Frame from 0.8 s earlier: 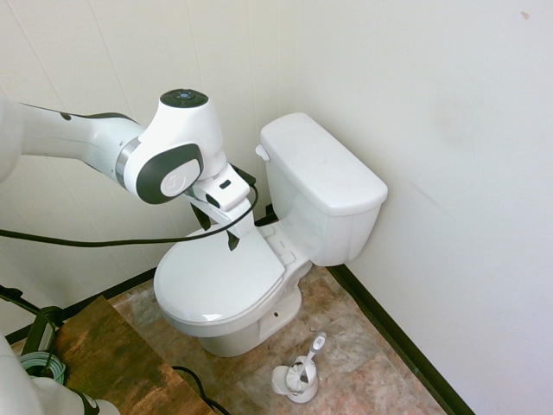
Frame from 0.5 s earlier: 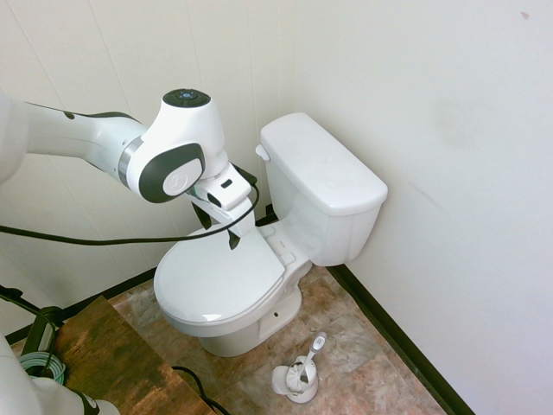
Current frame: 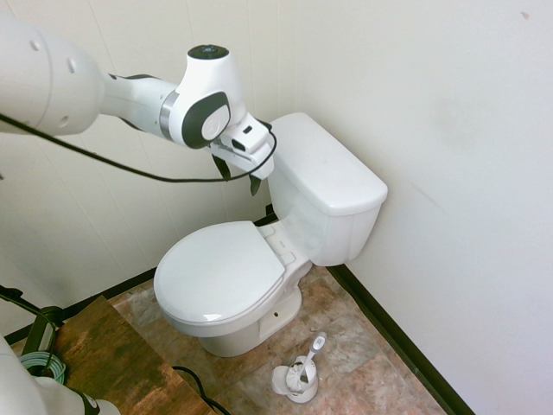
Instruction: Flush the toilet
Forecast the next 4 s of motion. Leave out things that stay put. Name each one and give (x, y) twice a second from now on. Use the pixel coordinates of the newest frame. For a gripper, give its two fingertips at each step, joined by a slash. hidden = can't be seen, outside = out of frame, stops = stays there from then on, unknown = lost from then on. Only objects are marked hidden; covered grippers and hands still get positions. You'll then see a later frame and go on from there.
robot gripper: (227, 181)/(253, 195) (233, 168)/(255, 179) (238, 155)/(257, 164) (243, 144)/(258, 149) (252, 145)/(259, 148) (258, 148)/(260, 149) (257, 156)/(259, 157) (257, 150)/(259, 151) (247, 137)/(249, 138)

